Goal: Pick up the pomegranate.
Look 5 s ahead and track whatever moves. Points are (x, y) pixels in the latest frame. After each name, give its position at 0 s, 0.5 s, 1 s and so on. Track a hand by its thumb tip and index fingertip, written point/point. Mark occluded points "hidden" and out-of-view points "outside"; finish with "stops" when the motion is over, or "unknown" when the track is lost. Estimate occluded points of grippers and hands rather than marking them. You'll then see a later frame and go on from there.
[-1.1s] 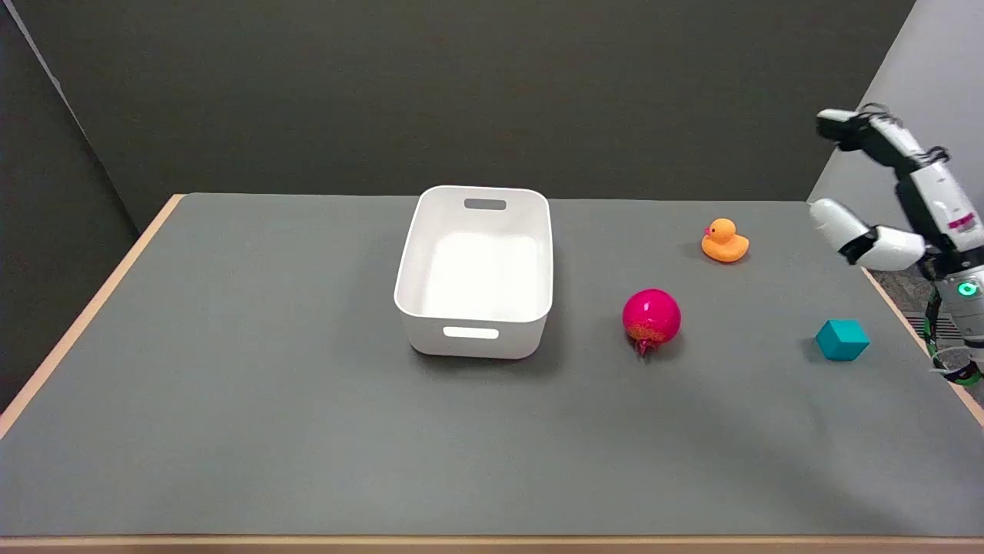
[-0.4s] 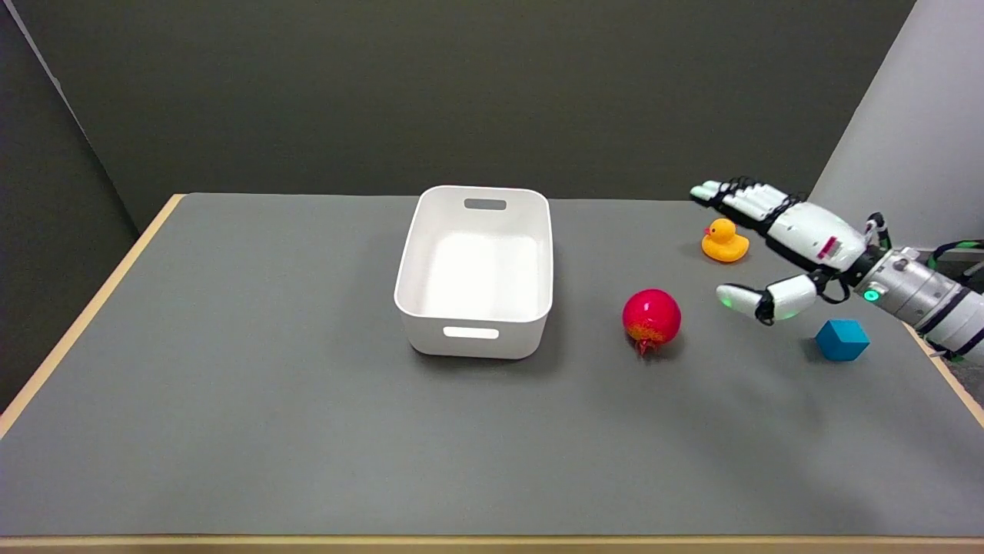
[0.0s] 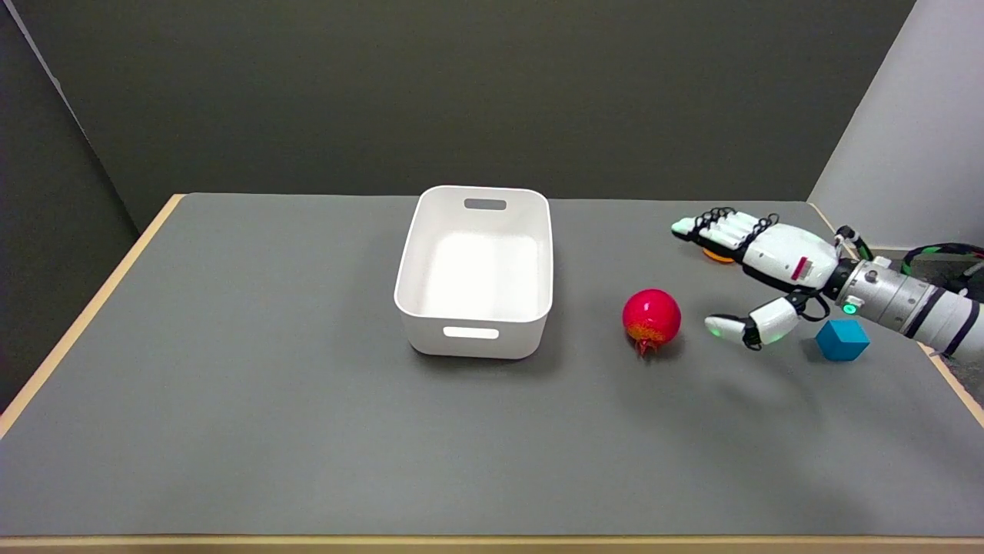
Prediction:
red pomegranate: (652, 319) (652, 319) (652, 319) (652, 319) (652, 319) (652, 319) (652, 319) (653, 319) (656, 321) (663, 303) (666, 263)
white five-fingered robot hand: (707, 322)/(673, 229) (695, 345)/(653, 247) (686, 342)/(643, 249) (667, 342)/(628, 255) (653, 342)/(617, 262) (657, 343)/(619, 272) (662, 344)/(621, 281) (665, 347)/(627, 291) (665, 357)/(645, 295) (669, 341)/(653, 278) (669, 303)/(660, 237)

